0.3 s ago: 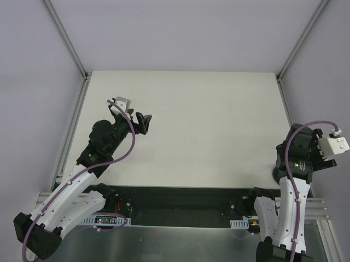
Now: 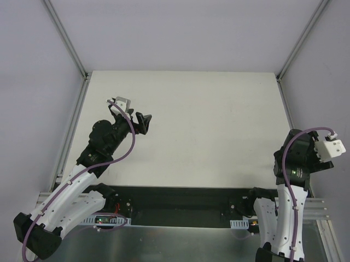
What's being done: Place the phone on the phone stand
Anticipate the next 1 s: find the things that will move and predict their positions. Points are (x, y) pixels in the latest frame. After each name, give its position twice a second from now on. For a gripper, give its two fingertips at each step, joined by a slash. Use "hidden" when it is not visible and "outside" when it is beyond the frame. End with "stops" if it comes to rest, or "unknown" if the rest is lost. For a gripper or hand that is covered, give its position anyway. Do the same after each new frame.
robot's right gripper: (309, 144)/(318, 162) (302, 139)/(319, 159) (280, 120)/(305, 131)

